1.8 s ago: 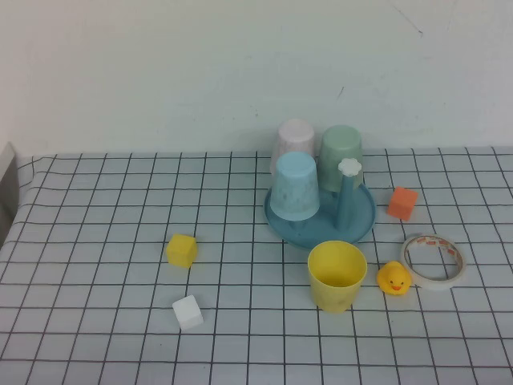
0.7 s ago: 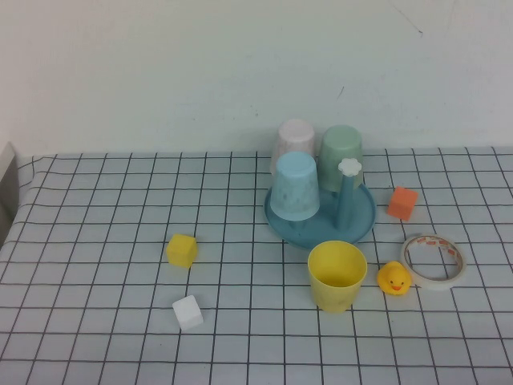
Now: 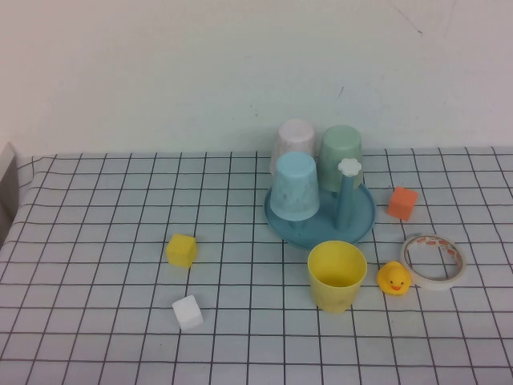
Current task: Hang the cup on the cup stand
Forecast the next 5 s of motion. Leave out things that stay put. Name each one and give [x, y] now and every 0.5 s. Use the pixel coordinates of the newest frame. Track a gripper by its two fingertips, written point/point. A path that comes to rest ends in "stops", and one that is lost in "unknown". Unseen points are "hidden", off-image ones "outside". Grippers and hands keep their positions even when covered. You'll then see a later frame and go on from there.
robot's left gripper: outside outside outside outside outside outside outside outside outside outside [3, 271]/[3, 271]
robot's right gripper: outside outside outside outside outside outside outside outside [461, 264]/[462, 263] [330, 241]/[351, 226] [333, 268]/[347, 257]

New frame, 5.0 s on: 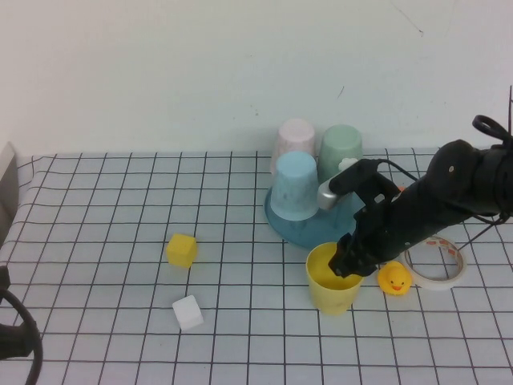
yellow cup: [334, 278] [317, 273] [252, 186] [255, 232] [256, 267] [254, 278] [251, 262] [242, 220] [230, 193] [202, 224] [164, 235]
robot's left gripper: [3, 271]/[3, 271] [7, 263]/[7, 263] [116, 286]/[116, 286] [138, 279]/[138, 279] [191, 338]/[196, 289] [184, 326]/[189, 289] [175, 312]/[180, 292] [140, 312]/[151, 258] [159, 281]/[155, 221] [152, 270]/[150, 211] [141, 265]/[129, 204]
robot's right gripper: [333, 268]/[347, 257] [331, 257]/[332, 256] [276, 163]/[277, 162] [299, 192]/[300, 190] [276, 223]/[277, 221] [265, 233]/[265, 230] [263, 215]/[264, 213] [263, 168]/[264, 166] [263, 168]/[264, 167] [221, 190]/[222, 188] [180, 203]/[181, 202]

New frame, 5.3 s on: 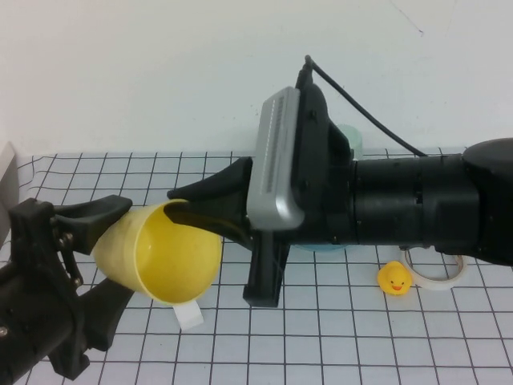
yellow cup: [158, 252] [151, 258] [148, 261] [142, 266] [139, 270] [151, 265] [154, 262] [159, 263] [166, 267] [172, 270] [171, 258]
robot's left gripper: [143, 266]/[131, 205] [134, 265]/[129, 206] [128, 264]/[125, 207] [119, 260]/[126, 208] [114, 257]/[127, 209] [120, 258]/[135, 212] [123, 258]/[137, 212] [136, 264]/[138, 210] [134, 263]/[139, 210] [140, 263]/[154, 217] [136, 255]/[153, 213]
robot's right gripper: [163, 216]/[164, 213] [159, 227]/[160, 223] [159, 228]/[159, 223] [150, 250]/[153, 229] [154, 253]/[157, 231] [164, 242]/[168, 222] [165, 241]/[168, 226] [171, 224]/[172, 221] [170, 225]/[171, 221] [167, 256]/[178, 216] [189, 264]/[200, 216]

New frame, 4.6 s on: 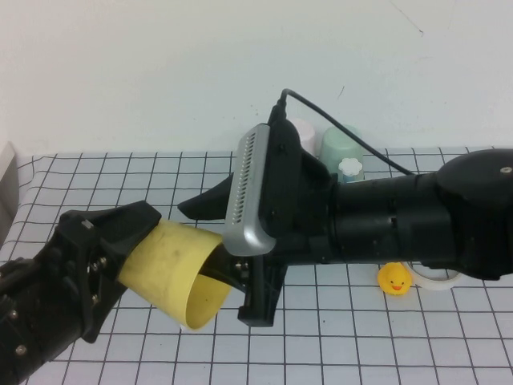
yellow cup: [173, 271] [170, 254] [167, 238] [158, 200] [174, 150] [239, 117] [303, 113] [339, 134] [353, 140] [353, 150] [353, 159]
robot's left gripper: [142, 263]/[156, 218] [134, 242]/[151, 200] [124, 212]/[143, 172] [109, 176]/[134, 139] [110, 90]/[157, 69] [213, 47]/[266, 46] [287, 69]/[332, 70] [326, 92]/[368, 101] [342, 107]/[383, 116] [343, 117]/[383, 124] [346, 126]/[385, 136]
robot's right gripper: [171, 257]/[182, 213] [193, 263]/[204, 215] [200, 252]/[212, 203] [239, 202]/[255, 145] [347, 108]/[374, 42] outside outside outside outside stops

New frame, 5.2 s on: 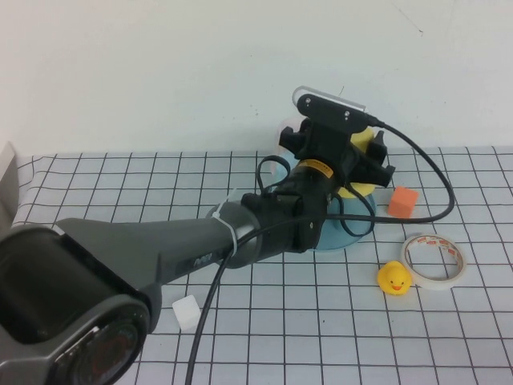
yellow cup: [353, 163] [351, 176] [349, 188] stops
robot's left gripper: [346, 124]/[386, 136] [350, 105]/[387, 115] outside outside outside outside outside outside outside outside outside

